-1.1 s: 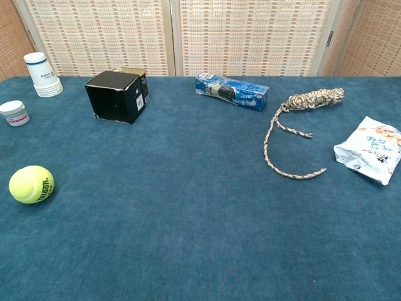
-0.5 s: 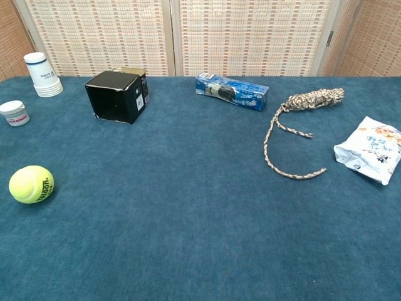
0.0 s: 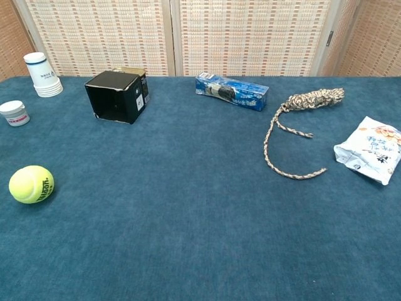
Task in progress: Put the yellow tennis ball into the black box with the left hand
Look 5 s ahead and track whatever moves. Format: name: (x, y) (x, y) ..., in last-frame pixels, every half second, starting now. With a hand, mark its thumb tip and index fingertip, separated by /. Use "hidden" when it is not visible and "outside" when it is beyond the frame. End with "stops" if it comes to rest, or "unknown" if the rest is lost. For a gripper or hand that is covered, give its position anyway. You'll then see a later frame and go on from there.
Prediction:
yellow tennis ball: (31, 184) (31, 184) (31, 184) (31, 184) (31, 184) (37, 181) (50, 168) (72, 150) (91, 135) (105, 127) (116, 115)
left robot hand: outside outside (6, 235)/(0, 231) (18, 226)/(7, 225) (36, 212)/(19, 216) (35, 206)/(18, 209) (52, 191)/(36, 195) (71, 169)/(55, 173) (90, 155)/(74, 158) (102, 144)/(87, 150) (111, 138)/(100, 147)

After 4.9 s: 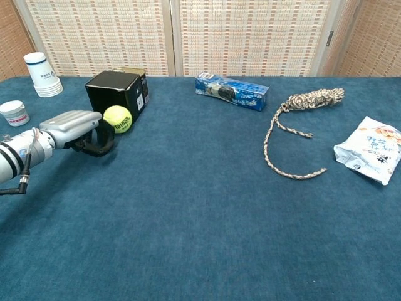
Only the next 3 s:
yellow tennis ball: (117, 119) (114, 103) stops
left robot hand: (112, 139)/(100, 150) (109, 136)/(98, 139) (106, 135)/(94, 139) (101, 134)/(92, 133) (78, 131)/(85, 100) outside outside

